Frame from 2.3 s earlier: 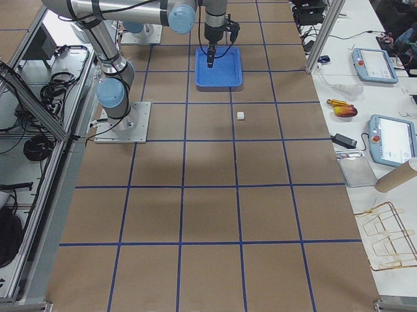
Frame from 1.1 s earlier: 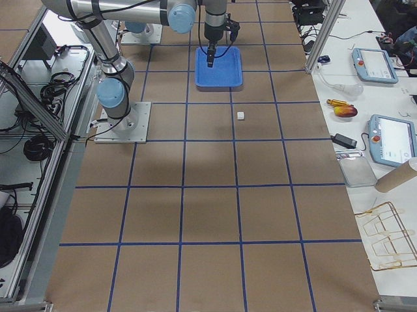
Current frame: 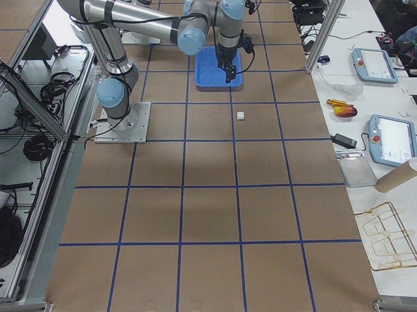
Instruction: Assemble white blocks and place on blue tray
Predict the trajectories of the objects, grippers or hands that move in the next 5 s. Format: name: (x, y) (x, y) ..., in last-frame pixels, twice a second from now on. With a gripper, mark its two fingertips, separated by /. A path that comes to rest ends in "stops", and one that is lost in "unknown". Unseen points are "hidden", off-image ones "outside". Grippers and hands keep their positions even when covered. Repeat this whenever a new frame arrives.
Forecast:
white block: hidden hidden hidden (234, 26) (229, 37) (224, 49) (218, 61) (217, 65) stops
robot's left gripper: (234, 26)/(233, 34) (232, 29)/(231, 35) (231, 31)/(231, 34) (234, 26)/(234, 29) (230, 34)/(230, 37) (222, 51)/(222, 54) (217, 61)/(217, 65) (216, 64)/(216, 67) (216, 62)/(217, 69) (224, 51)/(225, 59) (221, 51)/(222, 57)
robot's right gripper: (222, 72)/(230, 86) (227, 89)/(241, 101) (234, 103)/(251, 111) (234, 112)/(251, 114) (232, 115)/(249, 116) (231, 115)/(247, 116) (231, 115)/(247, 116) (232, 115)/(245, 116) (235, 117)/(241, 117) (236, 117)/(242, 117) (235, 94)/(241, 94)

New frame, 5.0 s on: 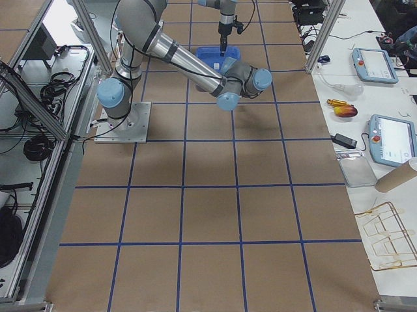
robot's left gripper: (222, 50)/(223, 57) (219, 56)/(219, 57) (218, 61)/(218, 61) stops
robot's right gripper: (235, 96)/(241, 97) (226, 80)/(232, 80) (222, 75)/(227, 76) (216, 75)/(222, 76) (214, 72)/(219, 73) (212, 71)/(217, 72) (211, 70)/(216, 71) (210, 71)/(216, 71) stops

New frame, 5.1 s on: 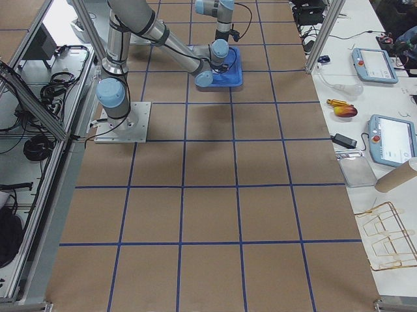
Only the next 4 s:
robot's left gripper: (218, 63)/(218, 63) (218, 63)/(218, 63) (217, 64)/(217, 64) (217, 64)/(217, 64) (218, 63)/(218, 63) (226, 53)/(226, 53) (231, 27)/(231, 27) outside outside
robot's right gripper: (208, 68)/(219, 72) (209, 64)/(222, 70) (211, 63)/(223, 73) (220, 60)/(228, 73) (230, 55)/(234, 70) (226, 53)/(225, 67) (218, 48)/(215, 60) stops

